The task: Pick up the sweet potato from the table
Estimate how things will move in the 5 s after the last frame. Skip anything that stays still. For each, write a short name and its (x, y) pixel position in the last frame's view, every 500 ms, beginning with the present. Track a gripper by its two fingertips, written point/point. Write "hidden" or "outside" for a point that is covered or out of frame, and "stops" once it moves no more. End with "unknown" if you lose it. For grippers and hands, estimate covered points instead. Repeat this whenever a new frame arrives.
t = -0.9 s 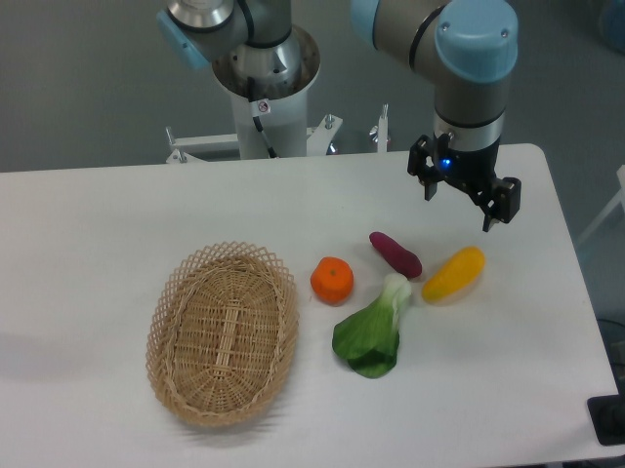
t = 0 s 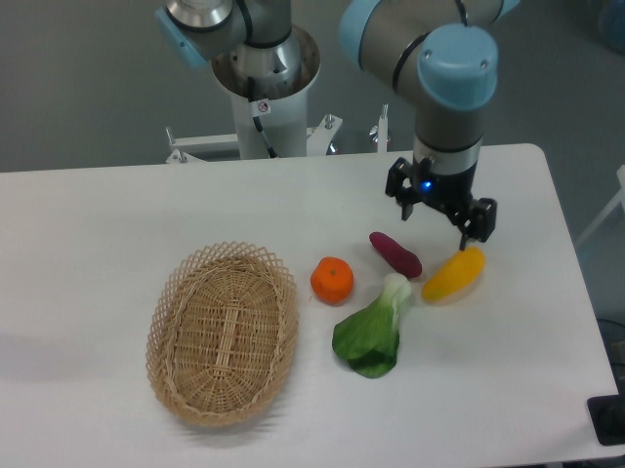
purple sweet potato: (395, 254) (395, 254) (395, 254) (395, 254) (395, 254) (395, 254) (397, 252) (400, 250) (402, 251) (397, 257) (390, 271)
gripper: (462, 246)/(409, 220) (427, 264)/(380, 238) (414, 262)/(375, 230) (404, 253)/(395, 207) (392, 267)/(387, 224) (392, 269)/(387, 234) (391, 265)/(387, 237) (393, 258)/(390, 246) (406, 254)/(404, 244) (404, 258)/(397, 249) (383, 281)/(371, 274)

